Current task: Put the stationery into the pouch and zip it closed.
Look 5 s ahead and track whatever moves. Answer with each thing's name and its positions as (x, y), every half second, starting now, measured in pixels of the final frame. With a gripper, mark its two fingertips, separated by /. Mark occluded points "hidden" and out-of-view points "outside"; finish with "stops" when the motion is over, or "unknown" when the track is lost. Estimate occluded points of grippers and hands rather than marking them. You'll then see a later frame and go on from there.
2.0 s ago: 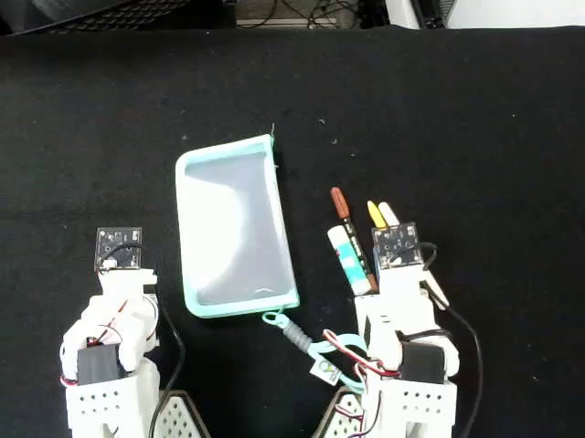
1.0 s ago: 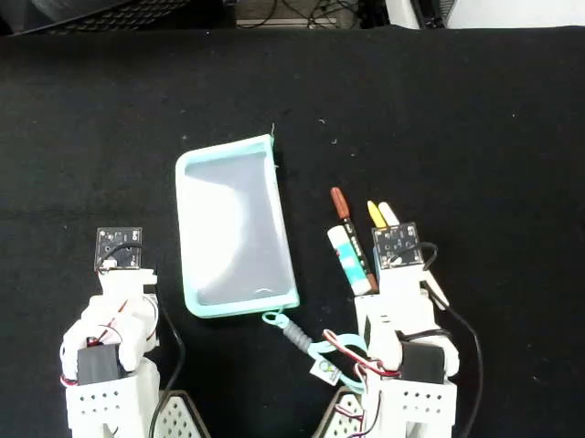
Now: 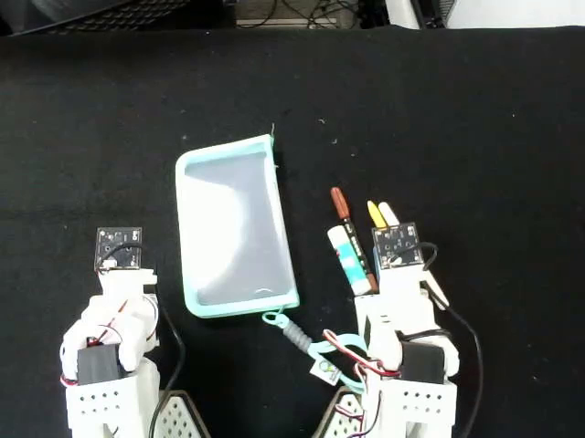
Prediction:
translucent pouch with mint trim: (236, 226) (236, 226) (236, 226) (235, 226) (234, 226) (232, 226) (230, 223) (228, 215) (227, 209) stops
right gripper: (380, 276)/(386, 276) (380, 276)/(386, 276) (369, 272)/(375, 271) (353, 272)/(360, 269) (323, 289)/(331, 284) (292, 306)/(302, 298) (276, 309)/(287, 300) (282, 294)/(295, 284) (286, 283)/(300, 273) (285, 291)/(299, 280) (283, 300)/(297, 288)

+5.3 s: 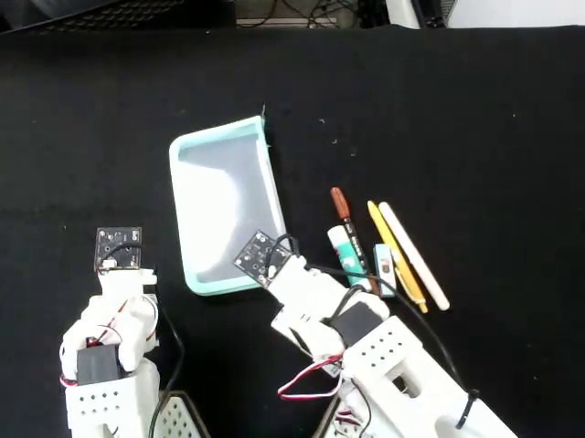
translucent pouch with mint trim: (229, 207) (229, 207) (229, 207) (229, 207) (240, 201) stops
right gripper: (282, 305)/(296, 293) (281, 302)/(295, 290) (281, 300)/(294, 289) (287, 302)/(294, 295) (307, 271)/(313, 267) (302, 272)/(316, 264) (294, 280)/(311, 268) (291, 281)/(309, 268) (294, 273)/(313, 260) (297, 266)/(316, 254) (301, 262)/(314, 254)

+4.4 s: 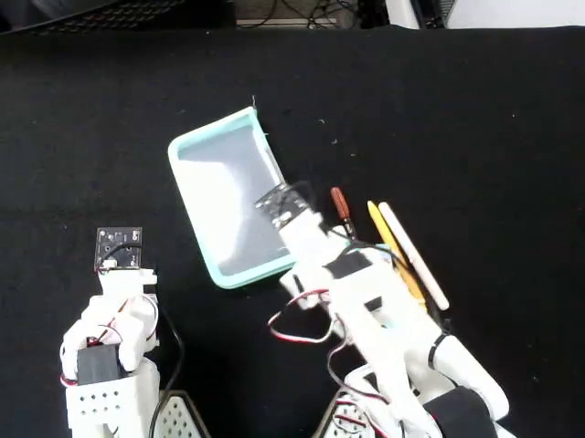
translucent pouch with mint trim: (243, 199) (243, 198) (242, 197) (243, 196) (243, 194) (245, 185) (243, 178) (236, 178) (241, 172) (250, 209) (253, 255)
left gripper: (127, 275)/(133, 275) (127, 275)/(133, 275) (127, 275)/(133, 275) (126, 250)/(131, 250) (125, 199)/(130, 199) (128, 191)/(132, 191) (110, 176)/(116, 176) (134, 168)/(140, 168) (198, 192)/(204, 193) (224, 205)/(238, 210) (206, 199)/(226, 207)
right gripper: (296, 266)/(316, 254) (300, 263)/(314, 254) (304, 260)/(312, 254) (308, 257)/(314, 254) (314, 250)/(319, 247) (310, 220)/(316, 216) (283, 176)/(289, 171) (261, 162)/(268, 157) (251, 157)/(257, 152) (235, 162)/(244, 155) (205, 196)/(214, 186)

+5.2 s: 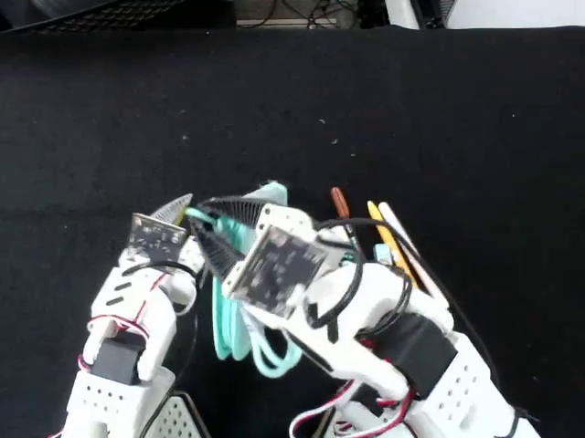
translucent pouch with mint trim: (250, 266) (247, 246) (244, 227) (246, 237) (249, 256) (247, 230) (264, 225) (281, 221) (284, 219) (267, 253) (258, 251)
left gripper: (192, 194)/(213, 203) (196, 198)/(218, 205) (200, 201)/(223, 207) (204, 201)/(226, 207) (207, 199)/(227, 206) (206, 199)/(227, 206) (199, 197)/(220, 202) (192, 195)/(214, 198) (190, 194)/(212, 197) (167, 188)/(189, 188) (168, 189)/(191, 188)
right gripper: (187, 215)/(196, 204) (184, 183)/(192, 174) (181, 151)/(188, 144) (201, 174)/(208, 167) (224, 212)/(231, 205) (195, 166)/(202, 160) (212, 157)/(219, 151) (229, 148)/(237, 142) (228, 148)/(235, 142) (215, 217)/(222, 208) (238, 286)/(244, 275)

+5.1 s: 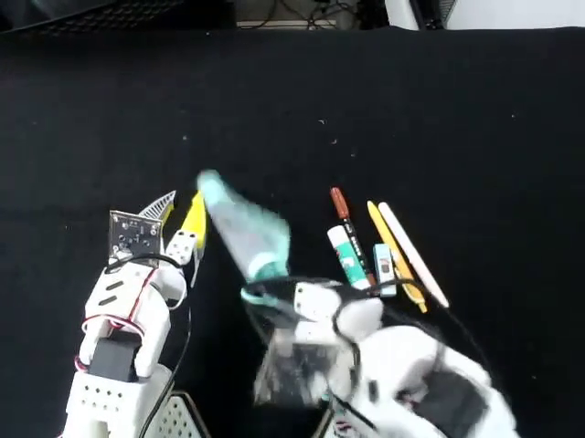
translucent pouch with mint trim: (253, 245) (266, 189) (261, 186) (263, 195) (267, 199) (280, 191) (294, 189) (308, 190) (316, 187) (319, 188) (312, 184)
brown-capped marker: (354, 240) (354, 240) (354, 240) (355, 241) (356, 241) (356, 241) (361, 240) (371, 237) stops
left gripper: (175, 191)/(199, 191) (177, 191)/(200, 192) (215, 207)/(238, 215) (221, 208)/(243, 217) (225, 209)/(246, 217) (214, 208)/(236, 216) (203, 205)/(225, 212) (191, 201)/(213, 206) (186, 199)/(208, 203) stops
right gripper: (241, 297)/(247, 287) (240, 264)/(247, 255) (248, 278)/(254, 270) (253, 283)/(259, 275) (256, 282)/(262, 274) (243, 255)/(249, 248) (254, 255)/(260, 248) (281, 272)/(286, 265) (297, 284)/(303, 277) (303, 286)/(309, 280) (289, 270)/(295, 263)

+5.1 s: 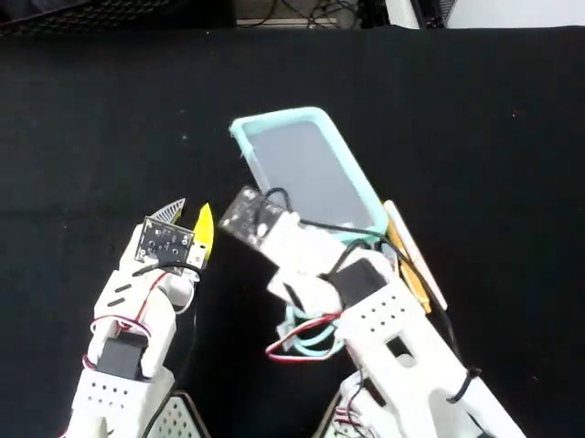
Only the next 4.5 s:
translucent pouch with mint trim: (310, 183) (307, 191) (307, 195) (309, 198) (313, 193) (313, 192) (289, 167) (287, 165) stops
left gripper: (186, 199)/(207, 203) (224, 209)/(247, 217) (227, 209)/(250, 216) (203, 201)/(225, 206) (158, 186)/(181, 184) stops
right gripper: (285, 266)/(291, 259) (279, 268)/(284, 262) (280, 272)/(286, 265) (288, 280)/(299, 271) (312, 281)/(330, 269) (314, 287)/(334, 275) (291, 249)/(310, 238) (283, 252)/(302, 240) (276, 254)/(295, 241) (271, 255)/(291, 242)

